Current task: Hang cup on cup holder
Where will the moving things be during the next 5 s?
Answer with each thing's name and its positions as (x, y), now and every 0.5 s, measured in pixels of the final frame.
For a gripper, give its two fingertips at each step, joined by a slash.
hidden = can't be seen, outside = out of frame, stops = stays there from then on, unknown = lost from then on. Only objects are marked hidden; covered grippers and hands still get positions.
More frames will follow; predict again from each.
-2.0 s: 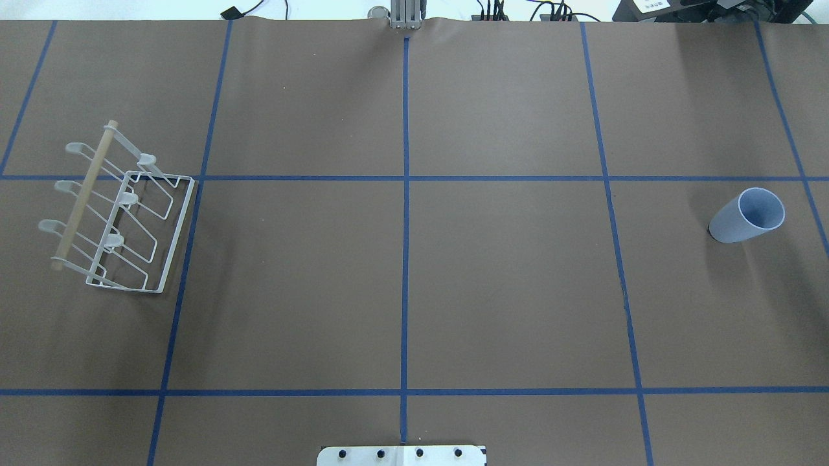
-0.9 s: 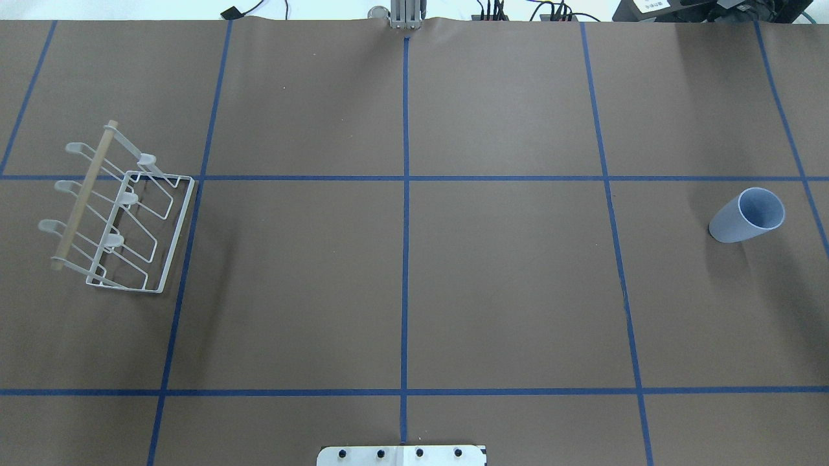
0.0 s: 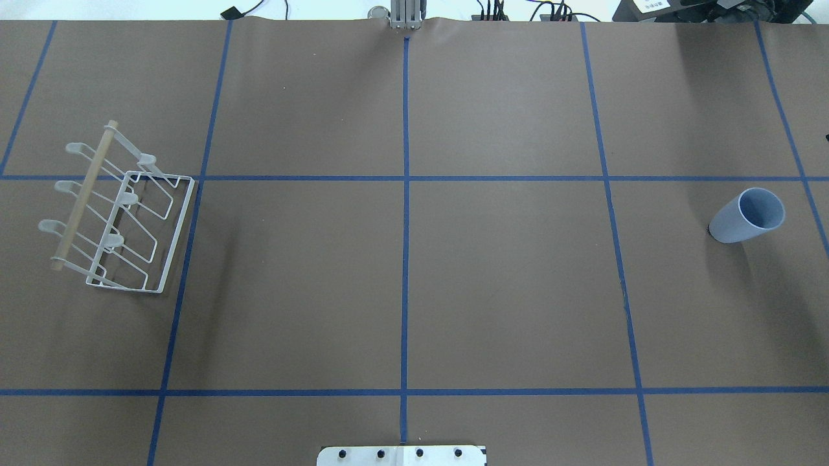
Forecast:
light blue cup: (747, 215) (747, 215) (747, 215) (747, 215) (745, 214) (742, 213) (727, 203) (682, 171) (644, 149) (621, 155) (592, 168)
robot's left gripper: outside outside outside outside outside outside outside outside outside/(19, 96) (110, 118)/(139, 88) (260, 143)/(284, 96)
robot's right gripper: outside (780, 156)/(817, 143) (767, 185)/(803, 171) (761, 204)/(796, 191) (756, 215)/(789, 203) (763, 215)/(770, 212) (747, 208)/(749, 207) (710, 178)/(711, 178) (658, 151)/(659, 152) (632, 160)/(633, 161) (605, 175)/(606, 175)

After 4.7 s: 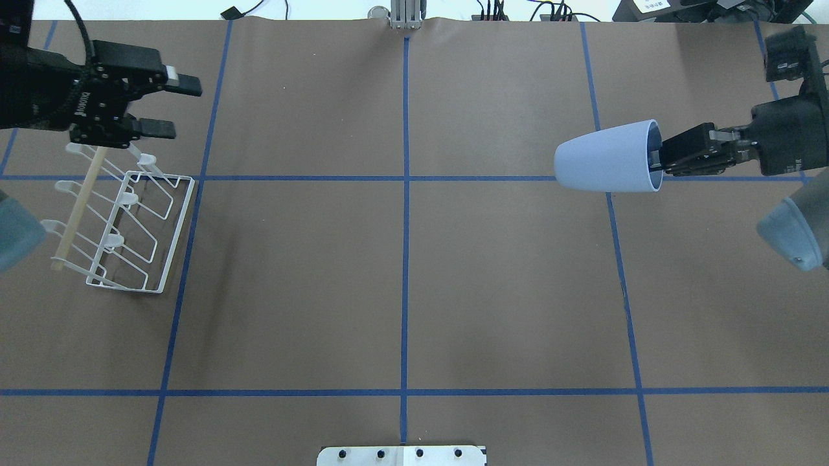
light blue cup: (611, 158) (571, 174) (523, 188) (525, 198) (526, 209) (525, 216) (521, 219) (517, 221) (514, 225) stops
robot's left gripper: (177, 128)/(201, 89) (319, 160)/(345, 110) (415, 208)/(439, 151) (427, 213)/(446, 148) (433, 227)/(453, 164) (438, 238)/(459, 176) (447, 247)/(469, 184) (460, 248)/(482, 183) (463, 250)/(485, 188) (467, 248)/(487, 190) (469, 245)/(486, 194)
robot's right gripper: (623, 168)/(624, 169) (588, 174)/(588, 175) (532, 193)/(532, 193) (540, 210)/(539, 210) (534, 216)/(534, 217) (523, 220)/(522, 220) (519, 224)/(518, 224) (516, 226)/(515, 226) (514, 228)/(513, 228) (510, 234)/(509, 234) (509, 236)/(508, 236)

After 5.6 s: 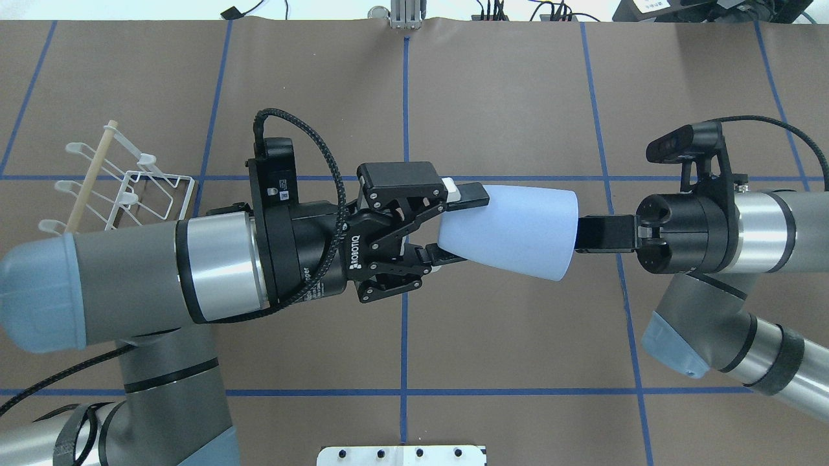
light blue cup: (510, 230) (508, 233) (509, 233) (507, 229) (508, 230) (509, 233) (512, 235) (515, 236) (516, 236) (512, 233) (496, 218)
robot's left gripper: (468, 245)/(485, 196) (463, 250)/(478, 203) (453, 257)/(472, 198) (462, 253)/(479, 201) (461, 255)/(479, 197) (463, 254)/(480, 197) (466, 252)/(482, 198) (470, 249)/(485, 201) (470, 249)/(485, 201) (467, 250)/(481, 201) (457, 239)/(471, 191)
robot's right gripper: (509, 236)/(508, 236) (508, 236)/(508, 236) (509, 236)/(508, 236) (507, 230)/(507, 230) (506, 232)/(505, 233) (507, 235)/(506, 235) (510, 237)/(509, 237) (508, 239)/(508, 239) (519, 239)/(506, 242) (553, 247)/(531, 249) (596, 221)/(576, 226)

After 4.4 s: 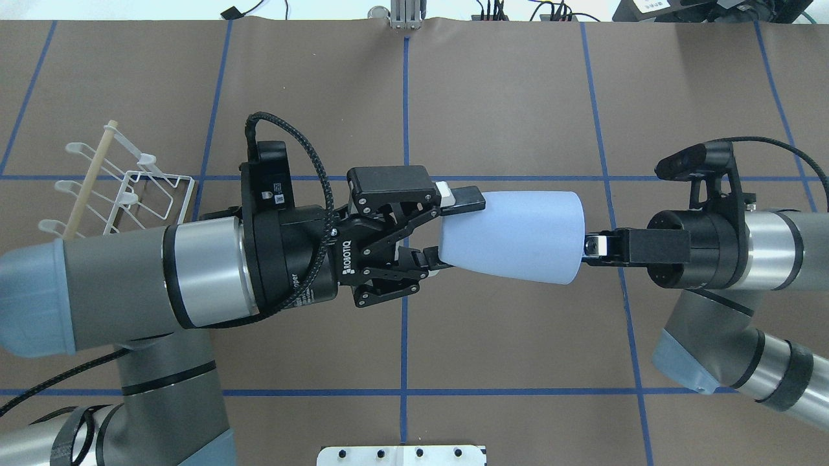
light blue cup: (514, 236) (498, 220) (460, 194) (403, 164) (329, 140) (256, 132) (188, 132) (149, 140) (141, 128) (143, 118) (139, 120)
robot's left gripper: (468, 250)/(482, 201) (461, 243)/(475, 194) (418, 206)/(432, 163) (369, 164)/(393, 128) (285, 137)/(322, 111) (213, 119)/(258, 103) (137, 108)/(190, 106) (104, 113)/(159, 118) (98, 102)/(151, 109) (110, 90)/(159, 96) (107, 92)/(155, 99)
robot's right gripper: (547, 244)/(525, 247) (590, 231)/(569, 235) (628, 155)/(622, 167) (661, 90)/(683, 94) (714, 72)/(754, 62) (759, 92)/(805, 75) (784, 128)/outside (798, 161)/outside (814, 180)/outside (815, 177)/outside (816, 171)/outside

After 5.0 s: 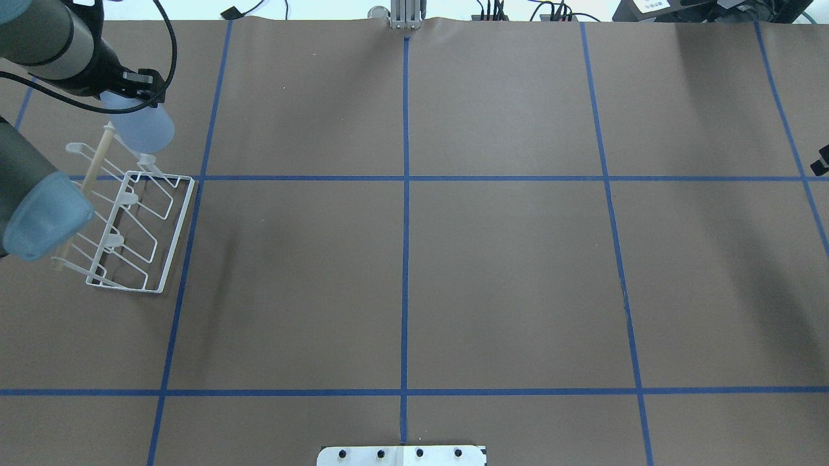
light blue cup: (139, 120) (139, 129) (137, 140) (136, 150) (144, 159) (161, 173) stops
robot's left gripper: (107, 92)/(155, 99) (108, 101)/(154, 109) (107, 115)/(153, 122) (107, 126)/(152, 133) (114, 134)/(160, 141) (91, 142)/(147, 150) (5, 111)/(62, 125) outside outside outside outside
robot's right gripper: (816, 171)/outside (815, 166)/outside (816, 165)/outside (817, 166)/outside (819, 168)/outside (825, 166)/outside outside outside outside outside outside

